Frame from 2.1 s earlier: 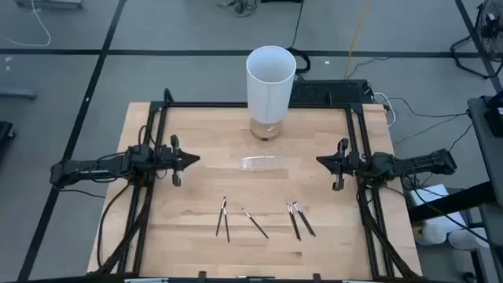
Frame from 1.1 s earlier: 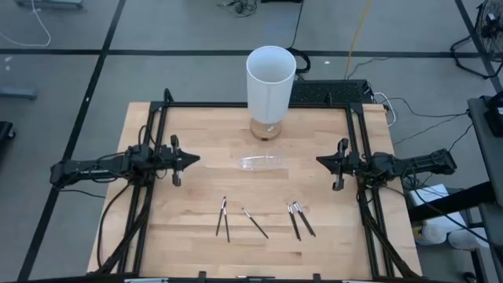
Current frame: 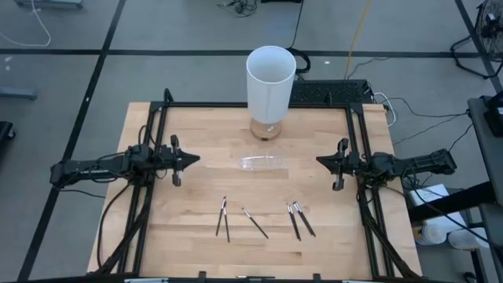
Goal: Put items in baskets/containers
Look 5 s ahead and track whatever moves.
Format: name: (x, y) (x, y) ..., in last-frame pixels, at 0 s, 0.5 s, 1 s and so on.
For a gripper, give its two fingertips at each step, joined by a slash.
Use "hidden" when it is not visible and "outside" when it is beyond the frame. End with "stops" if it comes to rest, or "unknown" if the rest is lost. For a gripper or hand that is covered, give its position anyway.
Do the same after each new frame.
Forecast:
robot's right gripper: (314, 161)/(314, 161) (314, 161)/(314, 161) (314, 161)/(314, 161) (314, 161)/(314, 161) (314, 161)/(314, 161) (314, 161)/(314, 161) (314, 161)/(314, 161) (317, 159)/(317, 159) (318, 154)/(318, 154) (313, 158)/(313, 158) (295, 159)/(295, 159)

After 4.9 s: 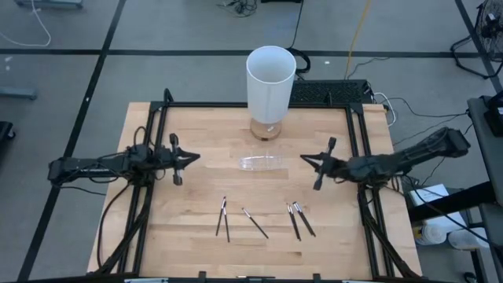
robot's right gripper: (299, 156)/(299, 156) (297, 192)/(297, 192) (308, 207)/(309, 205) (305, 212)/(308, 204) (302, 213)/(306, 205) (299, 211)/(304, 203) (300, 212)/(305, 204) (300, 212)/(305, 205) (302, 211)/(306, 204) (307, 213)/(312, 205) (317, 218)/(322, 212)

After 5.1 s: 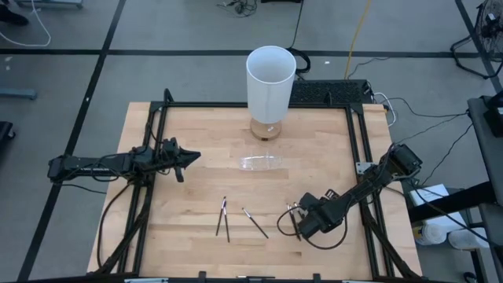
thin black paintbrush: (305, 219) (307, 219) (316, 215) (313, 216) (307, 211) (298, 203) (284, 191) (276, 171) (278, 156) (276, 152) (273, 154)
robot's right gripper: (318, 220)/(323, 213) (318, 216)/(323, 210) (322, 215)/(326, 211) (321, 212)/(321, 211) (313, 211)/(313, 211) (300, 210)/(300, 210) (279, 183)/(279, 183) (273, 162)/(273, 162) (275, 151)/(275, 151) (267, 149)/(267, 149) (271, 149)/(271, 149)

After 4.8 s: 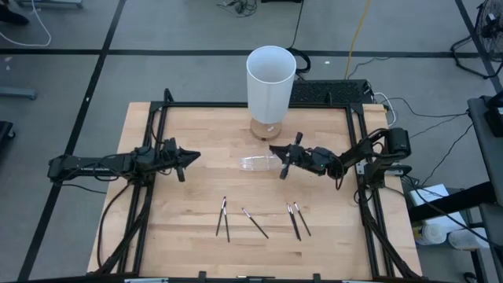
robot's left gripper: (200, 153)/(201, 155) (201, 155)/(201, 156) (201, 155)/(201, 156) (201, 154)/(201, 155) (201, 155)/(201, 156) (200, 154)/(201, 155) (201, 154)/(202, 155) (213, 183)/(213, 183) (231, 210)/(231, 211) (233, 232)/(234, 233) (224, 233)/(225, 234)
robot's right gripper: (270, 147)/(270, 147) (270, 151)/(270, 151) (270, 152)/(271, 152) (270, 152)/(271, 149) (282, 154)/(283, 151) (302, 154)/(302, 154) (301, 158)/(301, 158) (301, 154)/(301, 154) stops

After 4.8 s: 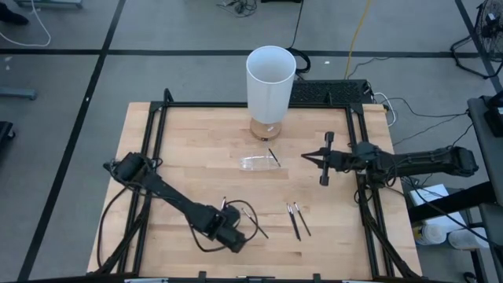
robot's left gripper: (231, 232)/(232, 234) (219, 230)/(221, 231) (222, 227)/(223, 228) (221, 227)/(222, 228) (213, 223)/(214, 224) (212, 213)/(214, 214) (218, 214)/(219, 215) (229, 209)/(230, 210) (235, 210)/(236, 211) (248, 226)/(248, 226) (237, 235)/(237, 235)

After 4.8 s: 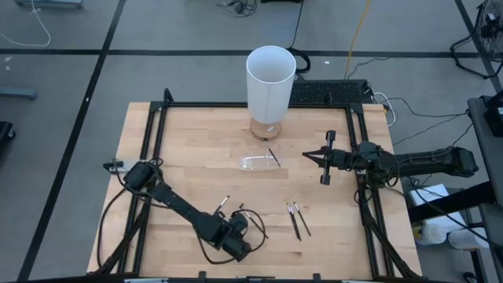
robot's left gripper: (240, 235)/(240, 235) (232, 235)/(232, 235) (225, 233)/(225, 233) (226, 232)/(226, 232) (237, 225)/(238, 226) (231, 214)/(235, 219) (230, 212)/(237, 219) (229, 211)/(236, 218) (229, 213)/(234, 217) (234, 216)/(234, 217) (234, 216)/(235, 217)

